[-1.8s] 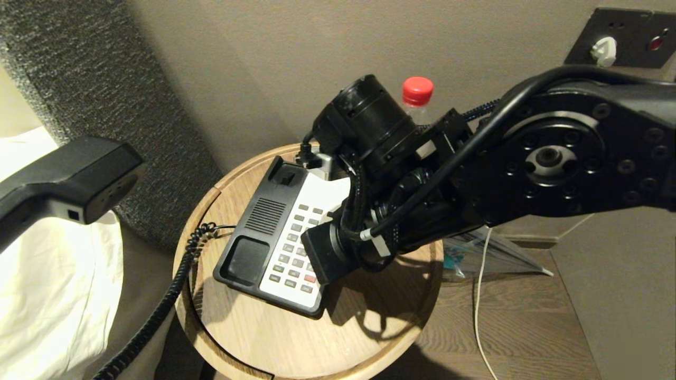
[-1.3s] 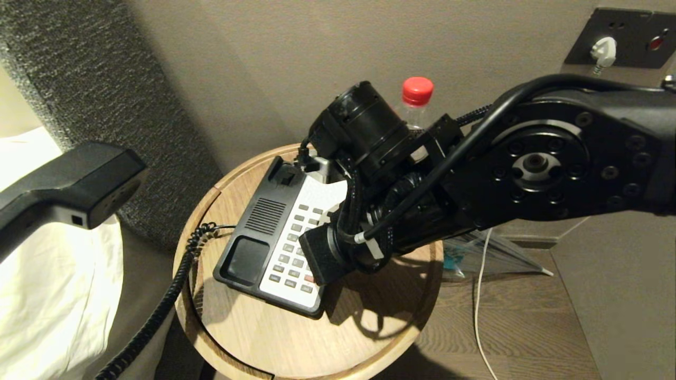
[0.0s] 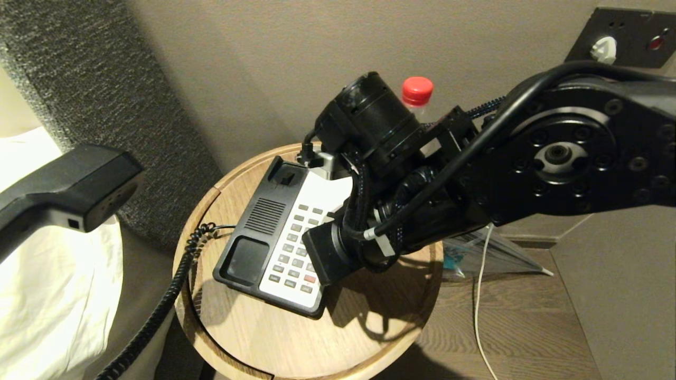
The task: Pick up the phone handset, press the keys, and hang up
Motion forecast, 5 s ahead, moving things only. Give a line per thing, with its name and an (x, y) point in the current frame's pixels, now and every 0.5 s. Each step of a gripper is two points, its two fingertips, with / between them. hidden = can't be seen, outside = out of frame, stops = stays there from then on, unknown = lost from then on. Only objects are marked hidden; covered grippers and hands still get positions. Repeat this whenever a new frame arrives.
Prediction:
black phone handset: (37, 203) (37, 206) (37, 207) (37, 210) (37, 212) (37, 213) (37, 213) (37, 214) (37, 215) (37, 221) (37, 222)
right gripper: (312, 258)/(309, 251) (307, 263)/(305, 256) (305, 266)/(303, 260) (306, 268)/(304, 262) (308, 266)/(306, 259) (308, 272)/(306, 265) (308, 280)/(305, 274) stops

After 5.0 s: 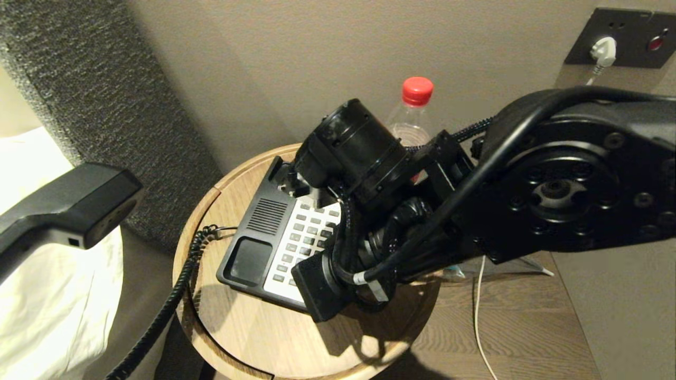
black phone handset: (37, 222) (37, 220) (37, 222) (37, 225) (37, 228) (37, 230) (45, 252) (73, 291) (134, 335) (175, 279) (225, 237)
left gripper: outside outside outside outside outside outside outside outside (107, 375)/(71, 372) (187, 280)/(155, 275) (231, 241)/(204, 235)
right gripper: (305, 284)/(303, 278) (303, 278)/(301, 272) (303, 281)/(301, 275) (303, 285)/(301, 279) (306, 284)/(303, 277) (308, 281)/(306, 274) (318, 270)/(316, 263) (343, 250)/(341, 243) (395, 223)/(393, 215) (445, 208)/(443, 199) (484, 202)/(482, 194)

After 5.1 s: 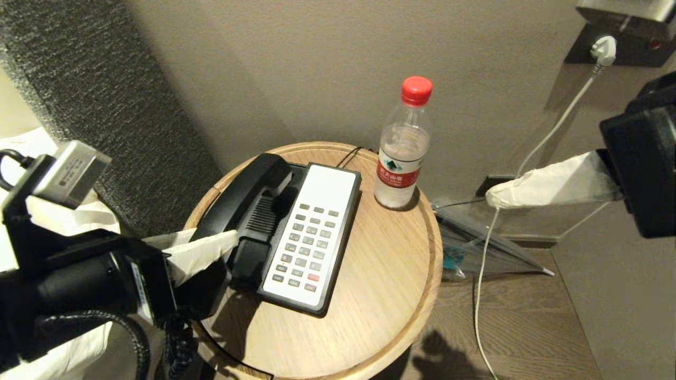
black phone handset: (231, 232) (241, 223) (248, 215) (255, 214) (261, 211) (265, 217) stops
left gripper: (237, 236)/(210, 230) (246, 227)/(221, 221) (255, 218)/(230, 213) (261, 216)/(236, 210) (266, 211)/(240, 205) (270, 218)/(245, 212) (274, 225)/(249, 219) (279, 220)/(248, 212) (284, 213)/(246, 204) (270, 202)/(230, 194) (234, 186)/(199, 183)
right gripper: (489, 202)/(487, 193) (498, 202)/(496, 194) (503, 203)/(501, 194) (503, 203)/(501, 194) (503, 203)/(501, 194) (502, 203)/(500, 194) (500, 201)/(498, 192) (498, 208)/(496, 199) (497, 217)/(495, 208) (489, 228)/(486, 219) (472, 243)/(469, 233)

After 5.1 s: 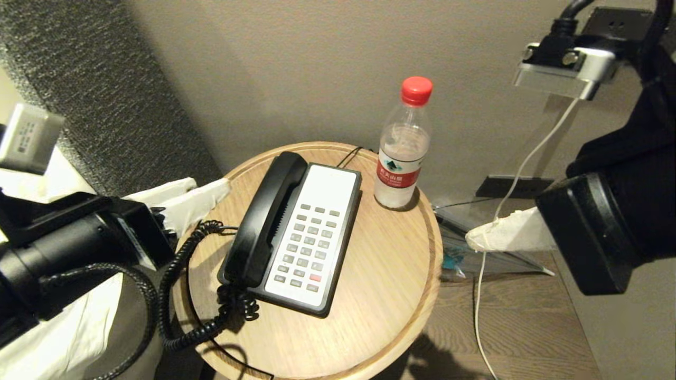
left gripper: (229, 184)/(194, 182) (169, 178)/(150, 174) (132, 183)/(122, 177) (118, 194)/(110, 187) (108, 198)/(101, 191) (109, 200)/(102, 193) (112, 204)/(105, 197) (115, 206)/(107, 200) stops
right gripper: (470, 245)/(467, 235) (431, 262)/(427, 253) (389, 280)/(385, 272) (344, 291)/(341, 284) (314, 290)/(312, 283) (309, 288)/(307, 282) (310, 287)/(308, 281) (307, 286)/(305, 279) (303, 285)/(301, 279) (304, 285)/(302, 278) (308, 279)/(306, 272)

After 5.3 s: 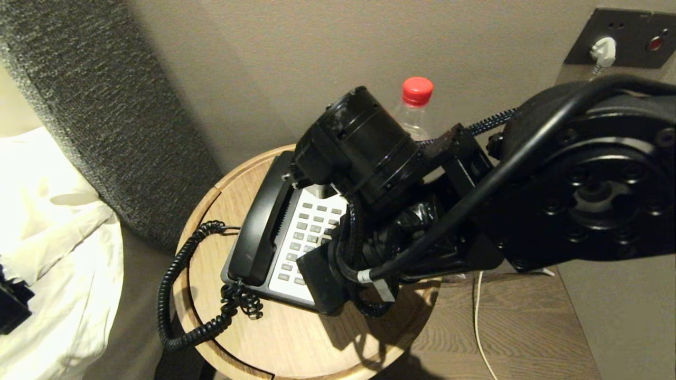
left gripper: (112, 211)/(105, 204) (115, 215)/(107, 208) (116, 217)/(108, 210) (116, 217)/(108, 210) (115, 221)/(107, 213) (118, 226)/(110, 218) (113, 230)/(104, 223) (111, 243)/(102, 236) (116, 263)/(108, 257) (96, 301)/(87, 295) (77, 327)/(69, 321)
right gripper: (311, 274)/(308, 268) (309, 276)/(306, 270) (307, 279)/(304, 273) (307, 283)/(305, 276) (306, 285)/(304, 279) (305, 288)/(303, 282) (310, 287)/(308, 280) (307, 265)/(305, 259) (338, 223)/(336, 215) (394, 185)/(393, 176) (432, 164)/(431, 154)

